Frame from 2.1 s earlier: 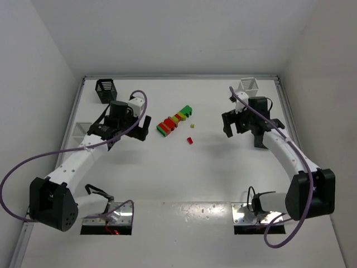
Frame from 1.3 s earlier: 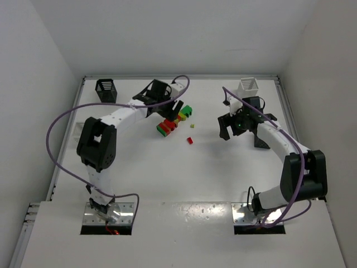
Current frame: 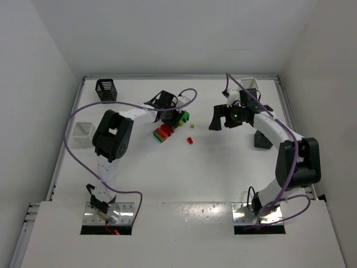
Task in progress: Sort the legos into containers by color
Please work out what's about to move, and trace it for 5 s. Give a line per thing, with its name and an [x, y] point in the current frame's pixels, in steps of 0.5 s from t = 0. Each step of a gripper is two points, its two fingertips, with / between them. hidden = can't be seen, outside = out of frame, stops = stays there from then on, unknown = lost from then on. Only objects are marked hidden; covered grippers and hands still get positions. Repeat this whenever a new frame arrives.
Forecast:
red lego stack with green base: [162, 133] [157, 146] [162, 149] [164, 151] [164, 156] [163, 161] stops
lime, red and brown lego stack: [175, 123] [172, 136] [178, 140] [181, 142] [183, 143] [176, 144] [165, 145] [164, 144] [161, 146] stops
square green lego brick: [181, 118] [181, 131] [187, 134] [189, 136] [192, 138] [184, 139] [172, 141] [173, 143] [171, 149] stops
small rounded green lego: [184, 117] [183, 129] [191, 133] [193, 135] [195, 137] [198, 137] [203, 137] [206, 137] [205, 137] [198, 134] [196, 122]
sloped green lego: [186, 115] [186, 128] [194, 131] [196, 133] [199, 136] [201, 135] [206, 135] [208, 136] [208, 135] [201, 133] [200, 122]
robot's left gripper: [173, 123]/[177, 126] [172, 132]/[176, 137] [178, 138]/[182, 143] [181, 139]/[184, 145] [182, 140]/[185, 146] [180, 141]/[183, 146] [162, 142]/[166, 148] [164, 143]/[167, 148] [161, 137]/[170, 148] [181, 133]/[186, 136] [186, 132]/[189, 129]
robot's right gripper: [209, 128]/[224, 125] [199, 130]/[206, 133] [197, 125]/[200, 130] [191, 133]/[194, 138] [190, 135]/[191, 137] [189, 136]/[190, 138] [198, 133]/[199, 135] [200, 132]/[201, 133] [199, 133]/[201, 134] [192, 128]/[193, 130] [193, 114]/[192, 118]

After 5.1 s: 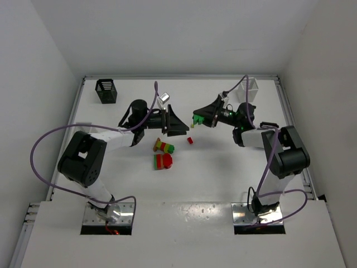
small rounded green lego: [196, 119] [193, 122] [190, 125] [190, 125] [185, 122] [178, 120] [179, 121] [172, 120] [163, 117] [120, 112] [82, 117]
sloped green lego: [200, 119] [196, 122] [193, 124] [193, 125] [189, 122] [183, 120] [183, 123] [185, 123] [187, 123] [194, 118] [191, 120]
robot's left gripper: [187, 133]/[189, 128] [188, 130]/[190, 125] [188, 128]/[190, 124] [188, 128]/[189, 124] [183, 126]/[185, 123] [177, 126]/[179, 123] [179, 127]/[180, 125] [179, 128]/[181, 126] [164, 124]/[166, 122] [119, 103]/[124, 102] [70, 131]/[77, 130]
robot's right gripper: [193, 112]/[192, 116] [190, 114]/[189, 119] [186, 118]/[185, 122] [185, 118]/[184, 122] [185, 117]/[184, 126] [189, 116]/[188, 123] [185, 118]/[185, 123] [183, 120]/[183, 122] [188, 119]/[188, 121] [194, 116]/[195, 117] [189, 116]/[192, 114]

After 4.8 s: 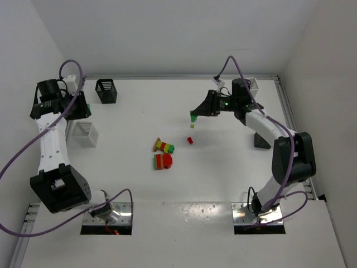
small rounded green lego: [88, 107] [74, 130] [78, 128] [82, 128] hidden hidden hidden hidden hidden hidden hidden
sloped green lego: [193, 116] [188, 124] [188, 125] [187, 126] [182, 126] [165, 122] [159, 119] [159, 118] [158, 119] [157, 122] [156, 123]
robot's left gripper: [84, 114]/[91, 113] [69, 136]/[76, 136] [75, 131]/[81, 131] [77, 133]/[84, 133] [78, 119]/[89, 120] [132, 119]/[136, 120] [149, 115]/[154, 113] [153, 120]/[157, 117] [155, 123]/[158, 119] [156, 124]/[158, 121] [156, 125]/[158, 123]
robot's right gripper: [192, 113]/[194, 113] [186, 121]/[189, 119] [186, 122]/[189, 120] [185, 123]/[188, 121] [180, 125]/[183, 123] [161, 118]/[161, 119] [159, 115]/[158, 119] [159, 114]/[158, 118] [158, 115]/[157, 119] [156, 118]/[156, 121] [155, 118]/[155, 121]

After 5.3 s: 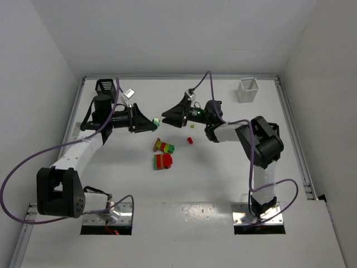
lime, red and brown lego stack: [161, 146] [161, 146] [161, 146] [161, 146] [161, 146] [161, 146] [161, 146] [161, 146] [161, 145] [161, 145] [150, 137]
square green lego brick: [171, 149] [171, 149] [171, 149] [171, 149] [171, 149] [171, 149] [171, 149] [171, 149] hidden hidden [157, 137]
sloped green lego: [156, 124] [115, 120] [87, 126] [81, 129] [82, 130] [84, 132] [86, 134] [86, 134] [86, 134] [86, 134] hidden
robot's left gripper: [155, 127]/[157, 126] [105, 118]/[110, 117] [83, 129]/[90, 129] [77, 130]/[84, 129] [76, 128]/[84, 127] [78, 122]/[89, 121] [96, 111]/[106, 111] [93, 110]/[104, 111] [92, 113]/[103, 113] [96, 117]/[106, 117] [131, 133]/[137, 130]
robot's right gripper: [162, 114]/[163, 119] [185, 115]/[190, 113] [192, 131]/[198, 127] [192, 134]/[199, 129] [191, 136]/[198, 131] [191, 142]/[197, 134] [182, 151]/[183, 139] [175, 155]/[177, 143] [169, 154]/[172, 142] [169, 151]/[171, 145] [158, 139]/[159, 133]

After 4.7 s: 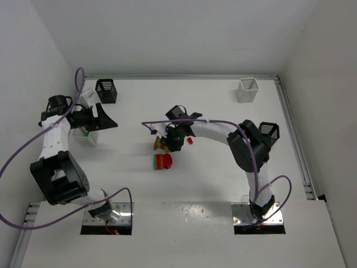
lime, red and brown lego stack: [161, 145] [144, 135] [139, 141] [140, 135] [138, 135] [128, 131] [108, 125] [85, 127] [98, 128] [133, 129] [151, 130]
square green lego brick: hidden [157, 137] hidden hidden hidden hidden hidden [116, 119] [108, 127] hidden hidden
robot's left gripper: [108, 126]/[118, 124] [135, 130]/[140, 127] [145, 134]/[149, 130] [147, 137]/[150, 134] [148, 138]/[149, 137] [135, 132]/[137, 130] [111, 124]/[114, 123] [89, 126]/[92, 125] [89, 130]/[92, 128] [134, 130]/[139, 132] [156, 130]/[161, 132]
robot's right gripper: [171, 150]/[172, 145] [156, 142]/[156, 135] [150, 146]/[150, 140] [151, 140]/[152, 133] [152, 141]/[153, 135] [165, 146]/[167, 139] [150, 133]/[152, 128] [115, 122]/[118, 117] [117, 138]/[120, 134] [179, 129]/[182, 124] [203, 151]/[206, 146]

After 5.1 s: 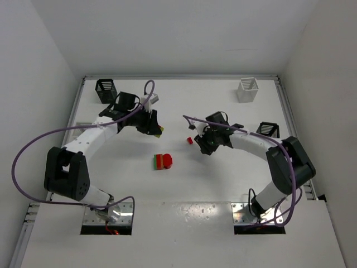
lime, red and brown lego stack: [155, 130] [153, 132] [153, 138] [146, 133] [147, 134] [150, 135] [151, 135] [151, 135] [153, 134] stops
robot's left gripper: [157, 130]/[161, 132] [157, 134]/[160, 134] [158, 141]/[159, 141] [151, 135]/[153, 134] [150, 135]/[152, 132] [155, 138]/[157, 135] [156, 138]/[157, 136] [156, 138]/[157, 135] [149, 136]/[152, 132] [149, 137]/[153, 133] [153, 137]/[155, 135]
robot's right gripper: [203, 152]/[206, 147] [189, 152]/[196, 140] [165, 135]/[169, 129] [171, 139]/[179, 131] [173, 136]/[177, 118] [162, 144]/[161, 124] [154, 146]/[153, 126] [153, 142]/[153, 132] [157, 143]/[157, 133] stops

